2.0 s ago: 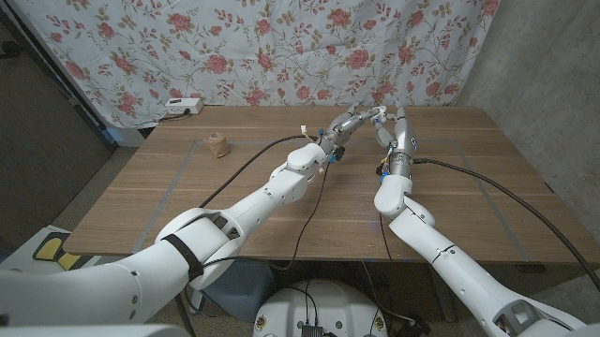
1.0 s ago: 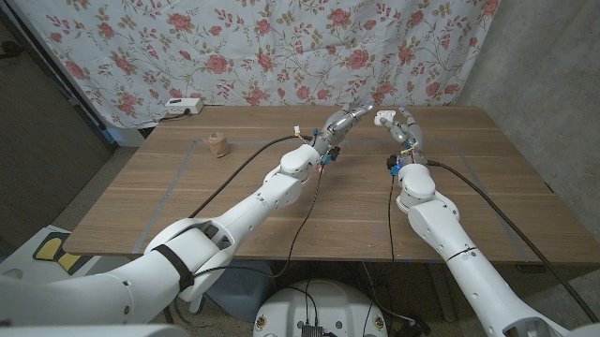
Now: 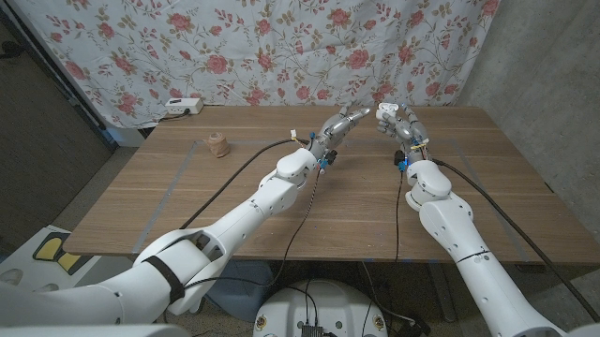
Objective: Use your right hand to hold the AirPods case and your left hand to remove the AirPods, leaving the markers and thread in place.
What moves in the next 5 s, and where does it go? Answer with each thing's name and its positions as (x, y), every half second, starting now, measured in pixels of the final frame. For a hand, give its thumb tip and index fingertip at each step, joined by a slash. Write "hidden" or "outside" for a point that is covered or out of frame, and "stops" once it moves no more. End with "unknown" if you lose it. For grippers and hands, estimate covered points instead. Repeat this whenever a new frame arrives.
white AirPods case: (387, 112) (387, 113) (386, 116) (383, 117) (380, 119) (377, 118) stops
white AirPod earbud: (383, 109) (383, 109) (382, 112) (379, 113) (376, 114) (373, 114) stops
left robot hand: (352, 103)/(369, 110) (351, 104)/(369, 112) (351, 105)/(368, 114) (348, 105)/(367, 114) (346, 105)/(364, 114) (345, 105)/(363, 116) (347, 106)/(362, 118) (347, 107)/(362, 119) (348, 109)/(362, 120) (347, 109)/(360, 119) (345, 108)/(357, 116)
right robot hand: (384, 115)/(400, 107) (383, 117)/(400, 107) (383, 119)/(398, 109) (381, 121)/(394, 111) (378, 123)/(390, 113) (375, 122)/(388, 113) (373, 121)/(385, 114) stops

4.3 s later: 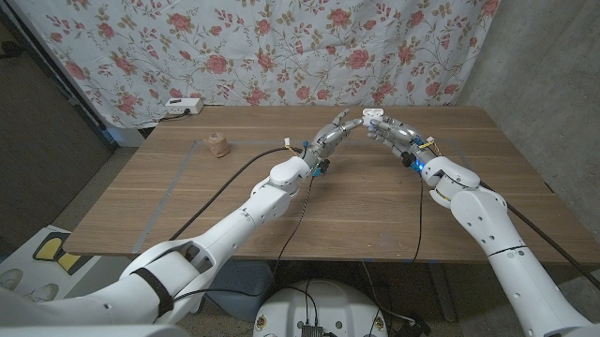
white AirPods case: (373, 117) (374, 118) (375, 119) (375, 119) (368, 117) (361, 116) (355, 118) (351, 120) stops
white AirPod earbud: (369, 113) (370, 114) (371, 115) (371, 115) (364, 113) (357, 112) (352, 115) (347, 116) stops
left robot hand: (348, 110)/(362, 121) (345, 108)/(358, 117) (343, 107)/(354, 114) (340, 105)/(350, 110) (333, 103)/(343, 104) (327, 101)/(336, 102) (320, 101)/(330, 102) (314, 99)/(327, 101) (311, 99)/(324, 99) (313, 98)/(323, 93) (318, 98)/(318, 88)
right robot hand: (371, 122)/(383, 117) (373, 122)/(384, 118) (374, 123)/(385, 118) (374, 123)/(384, 118) (367, 121)/(378, 116) (360, 121)/(371, 116) (355, 122)/(366, 117) (351, 124)/(361, 118) stops

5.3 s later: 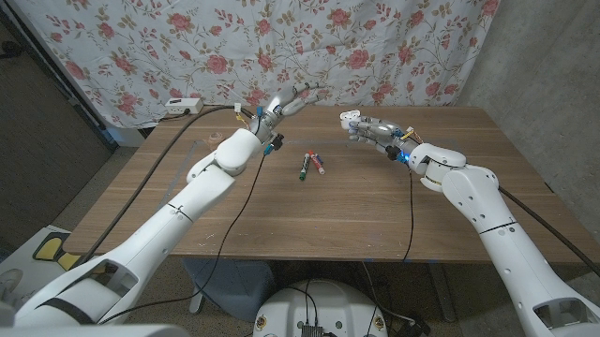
left robot hand: (319, 97)/(315, 87) (324, 97)/(322, 83) (327, 95)/(323, 81) (329, 93)/(324, 78) (330, 89)/(325, 75) (330, 89)/(327, 77) (330, 93)/(330, 80) (331, 98)/(333, 85) (332, 102)/(336, 89) (332, 105)/(337, 93) (333, 109)/(338, 97)

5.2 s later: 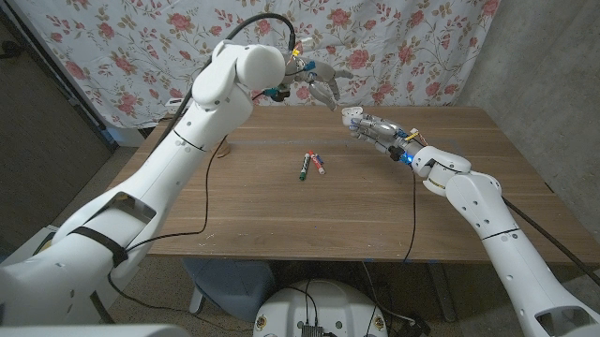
left robot hand: (334, 110)/(338, 99) (334, 112)/(339, 102) (335, 114)/(339, 104) (335, 116)/(339, 106) (336, 117)/(340, 108) (337, 119)/(340, 110) stops

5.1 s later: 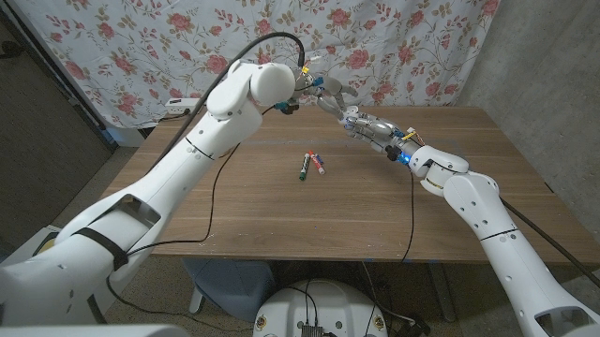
white AirPod earbud: (344, 112) (344, 112) (344, 112) (343, 113) (343, 113) (344, 113) (344, 113) hidden hidden hidden (334, 164)

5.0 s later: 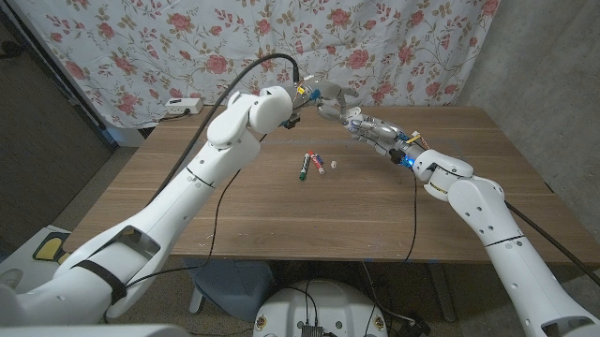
white AirPod earbud: (334, 164) (321, 183) (311, 198) stops
left robot hand: (344, 121)/(344, 114) (344, 120)/(344, 112) (344, 119)/(345, 109) (347, 118)/(347, 108) (350, 116)/(350, 108) (351, 114)/(351, 108) (351, 114)/(352, 109) (353, 114)/(354, 109) stops

